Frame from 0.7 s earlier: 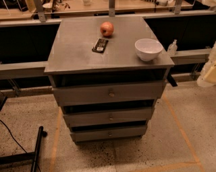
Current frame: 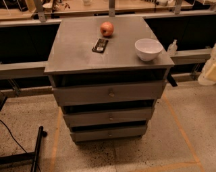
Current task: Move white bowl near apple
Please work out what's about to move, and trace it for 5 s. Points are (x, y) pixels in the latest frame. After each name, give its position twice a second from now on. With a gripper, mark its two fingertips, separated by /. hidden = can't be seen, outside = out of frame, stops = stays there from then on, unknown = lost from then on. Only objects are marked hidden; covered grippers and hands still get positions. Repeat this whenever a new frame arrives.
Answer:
robot gripper with yellow fingers: (202, 83)/(210, 1) (190, 72)/(187, 6) (185, 69)/(178, 9) (185, 68)/(176, 11) (188, 68)/(176, 15) (184, 67)/(171, 19) (175, 68)/(162, 26) (166, 71)/(154, 33) (161, 72)/(150, 39) (154, 66)/(148, 49) (150, 59)/(147, 49)

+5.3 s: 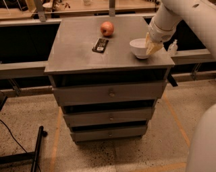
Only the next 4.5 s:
white bowl: (143, 48) (134, 38) (129, 28) (129, 27) (128, 26) (126, 25) (124, 24) (124, 27) (124, 31) (124, 31)
robot gripper with yellow fingers: (147, 54)/(146, 49) (139, 46)/(137, 39) (134, 37)/(132, 30) (134, 37)/(132, 29) (133, 35)/(131, 28) (130, 34)/(129, 28) (128, 33)/(127, 26) (129, 37)/(126, 25) (133, 46)/(122, 17) (139, 42)/(129, 5)

